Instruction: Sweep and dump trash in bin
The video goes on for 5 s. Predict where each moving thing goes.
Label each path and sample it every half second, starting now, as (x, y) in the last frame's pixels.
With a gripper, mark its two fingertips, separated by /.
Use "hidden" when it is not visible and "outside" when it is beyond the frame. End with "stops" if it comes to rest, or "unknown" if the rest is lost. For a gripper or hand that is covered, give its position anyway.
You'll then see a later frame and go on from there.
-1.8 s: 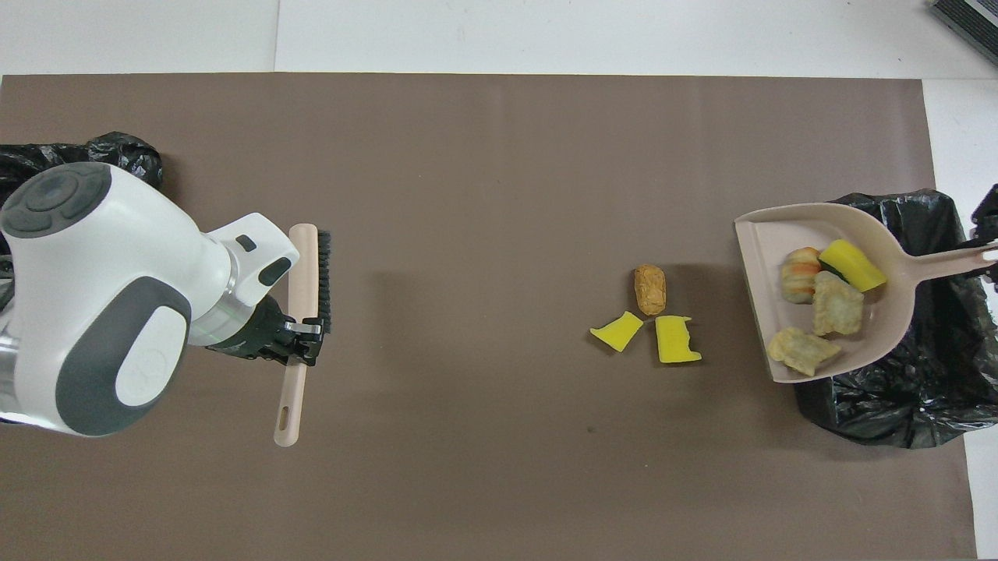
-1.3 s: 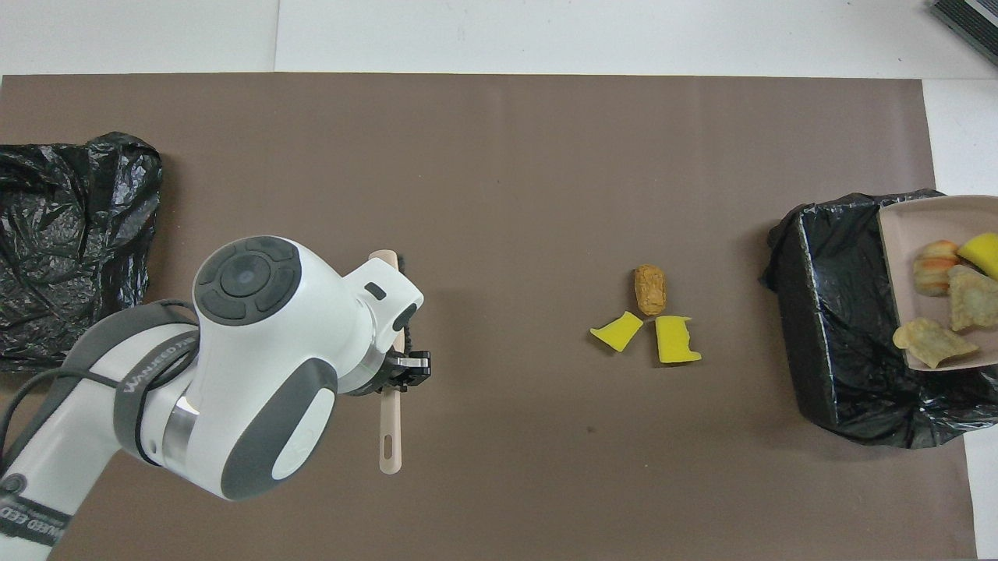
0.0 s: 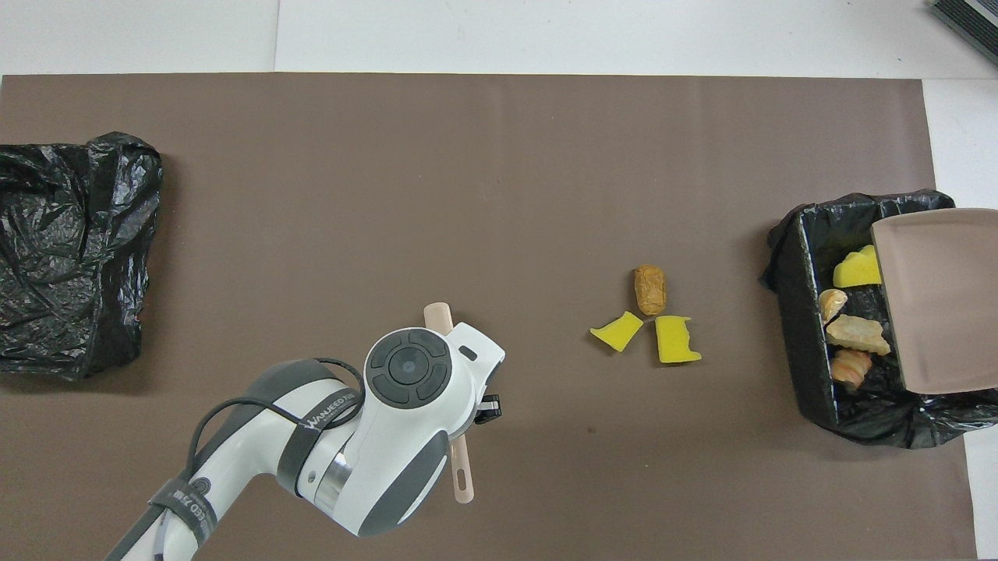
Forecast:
beige dustpan: (970, 301) (900, 284) (813, 251) (703, 211) (597, 189) (498, 196) (456, 205) stops
robot's left gripper: (463, 418)/(447, 421) (461, 421)/(445, 424) (457, 426)/(441, 428) (467, 405)/(409, 411) (386, 329)/(322, 343) (268, 296)/(202, 313) (183, 287)/(111, 303) (123, 298)/(43, 313) (117, 264)/(38, 280) (198, 188)/(127, 205) (314, 179)/(247, 183)
robot's right gripper: outside outside (958, 279)/(950, 303) (799, 287)/(781, 301) (655, 269)/(635, 277) (521, 280)/(502, 283) (467, 278)/(444, 277) (491, 267)/(431, 267) (492, 350)/(426, 356) (495, 405)/(434, 415) (493, 432)/(439, 439)

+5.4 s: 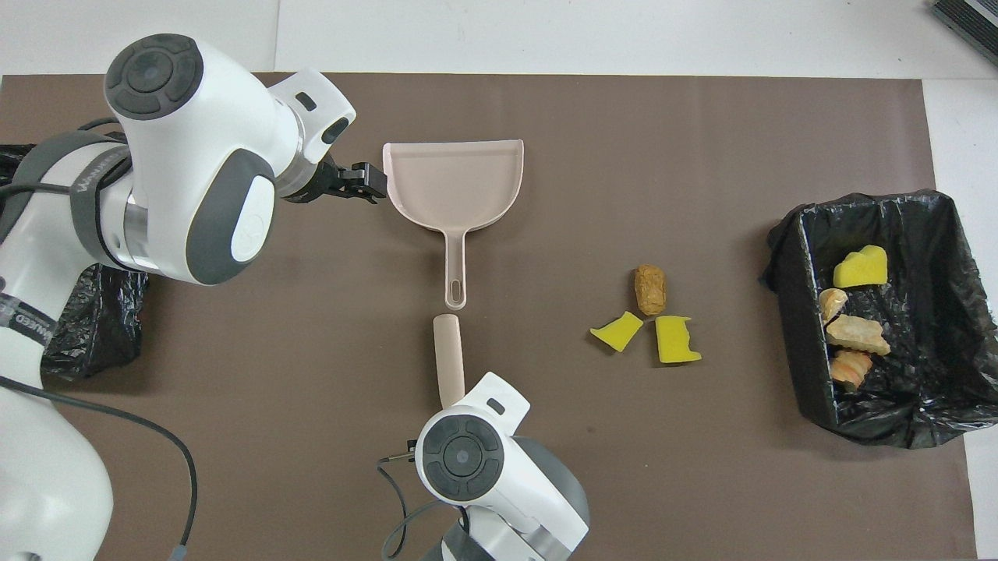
beige hand brush: (452, 407) (454, 411) (517, 400) (610, 347) (695, 331) (730, 359) (710, 372) (607, 356) (552, 377) (510, 393) (564, 323)
beige dustpan: (454, 204) (454, 204) (454, 204) (454, 204) (439, 205) (391, 242) (405, 333) (435, 356) (432, 372) (425, 364) (413, 347)
brown nugget: (650, 288) (650, 288) (650, 288) (650, 288) (650, 288) (650, 288) (641, 283) (572, 242) stops
yellow sponge wedge: (618, 330) (618, 330) (618, 330) (618, 330) (618, 330) (618, 330) (609, 330) (540, 332) (495, 344) (432, 366) (422, 352)
yellow sponge block: (675, 340) (675, 340) (675, 340) hidden (675, 340) (675, 340) (663, 337) (570, 318) (509, 335) (427, 361) (412, 346)
robot's left gripper: (371, 194)/(307, 193) (423, 214)/(364, 210) (466, 249)/(409, 242) (468, 269)/(428, 264) (432, 274)/(413, 269) (328, 296)/(311, 283) (330, 397)/(319, 379) (360, 412)/(350, 393) (354, 424)/(346, 405) (353, 417)/(343, 398) (340, 406)/(329, 388)
robot's right gripper: (480, 438)/(446, 442) (470, 448)/(454, 451) (526, 444)/(509, 445) (627, 388)/(610, 390) (723, 357)/(706, 360) (752, 391)/(737, 394) (727, 410)/(711, 413) (619, 388)/(604, 390) (581, 412)/(567, 419) (541, 434)/(528, 443) (599, 367)/(585, 375)

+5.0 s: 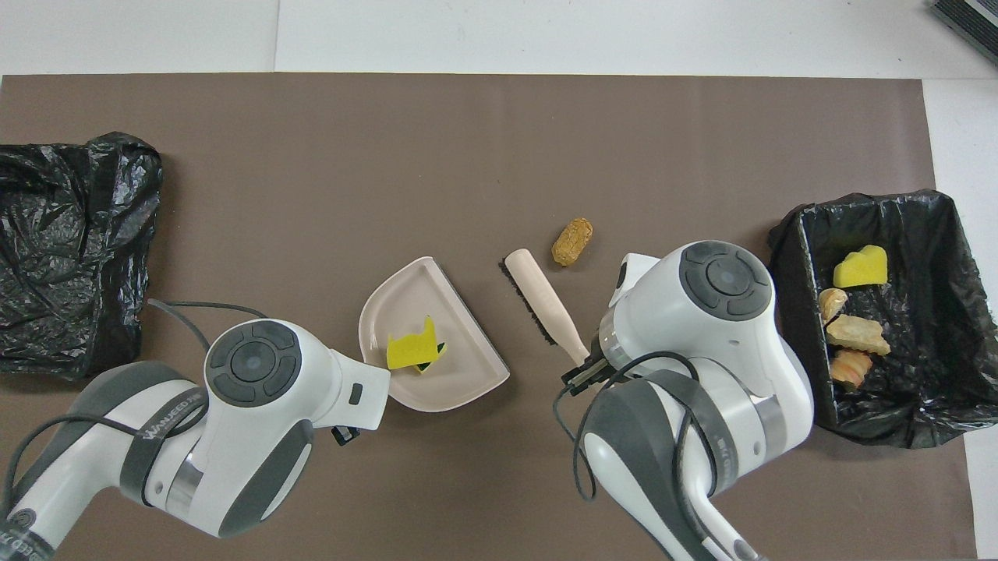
beige hand brush: (563, 324) (636, 258) (620, 260) (570, 292) (530, 326) (468, 368) (523, 378) (510, 451) (451, 471) (454, 475) (461, 481)
beige dustpan: (413, 347) (407, 327) (408, 323) (410, 326) (410, 326) (408, 327) (377, 297) (257, 256) (94, 211) (18, 243) (0, 300)
brown nugget: (572, 242) (572, 242) (564, 250) (531, 284) (492, 317) (418, 349) (398, 320) (285, 270) (131, 218) (56, 218) hidden
yellow sponge wedge: (423, 352) (417, 331) (418, 328) (419, 330) (419, 330) (396, 327) (370, 298) (251, 259) (90, 215) (16, 215) hidden
yellow sponge block: (412, 346) (404, 326) (406, 322) (407, 324) (406, 324) (385, 319) (353, 292) (227, 256) (62, 216) (0, 215) hidden
robot's left gripper: (340, 406)/(329, 388) (335, 382)/(323, 365) (338, 382)/(326, 365) (341, 385)/(329, 368) (341, 385)/(330, 369) (343, 386)/(331, 370) (327, 365)/(312, 351) (212, 344)/(191, 335) (57, 309)/(31, 305) outside outside
robot's right gripper: (598, 367)/(585, 376) (683, 279)/(669, 287) (649, 286)/(636, 295) (601, 317)/(589, 325) (556, 351)/(544, 358) (491, 406)/(476, 411) (563, 422)/(547, 427) (532, 495)/(515, 498) (461, 516)/(444, 517) (467, 518)/(451, 519) (473, 524)/(456, 526)

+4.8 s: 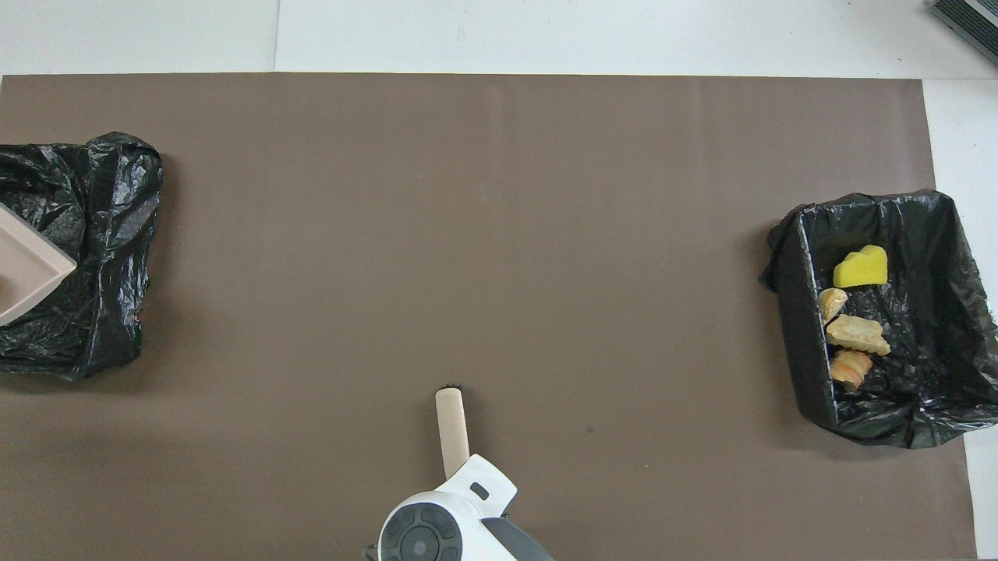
beige dustpan: (0, 276) (0, 329) (0, 299) (0, 268) (0, 244) (0, 218) hidden (18, 218) (126, 165) (349, 173) (440, 197)
brown nugget: hidden hidden hidden (23, 329) (34, 300) (56, 268) stops
yellow sponge wedge: hidden hidden hidden hidden (28, 244) (87, 217) stops
yellow sponge block: hidden hidden hidden hidden (20, 241) (55, 221) stops
robot's left gripper: outside outside outside outside outside outside outside outside (107, 271)/(79, 269) (348, 250)/(326, 249) (443, 275)/(423, 274)
robot's right gripper: (474, 525)/(458, 526) (480, 518)/(439, 522) (525, 463)/(475, 469) (605, 380)/(549, 394) (731, 292)/(657, 308) (825, 252)/(742, 269) (924, 248)/(838, 251) (964, 261)/(881, 255) (959, 259)/(877, 257) (958, 259)/(876, 257) (949, 261)/(864, 260)

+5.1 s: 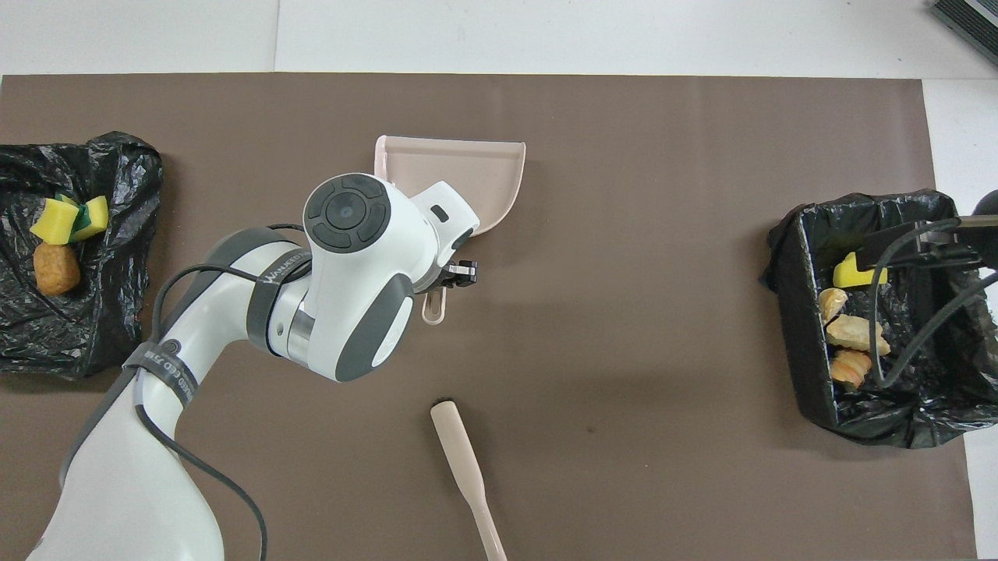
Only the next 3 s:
beige dustpan: (446, 201) (491, 219) stops
robot's left gripper: (449, 278)/(429, 277) (488, 302)/(469, 299) (487, 293)/(468, 293) (496, 284)/(443, 284) (391, 249)/(327, 260) (240, 251)/(169, 258) (140, 277)/(67, 276)

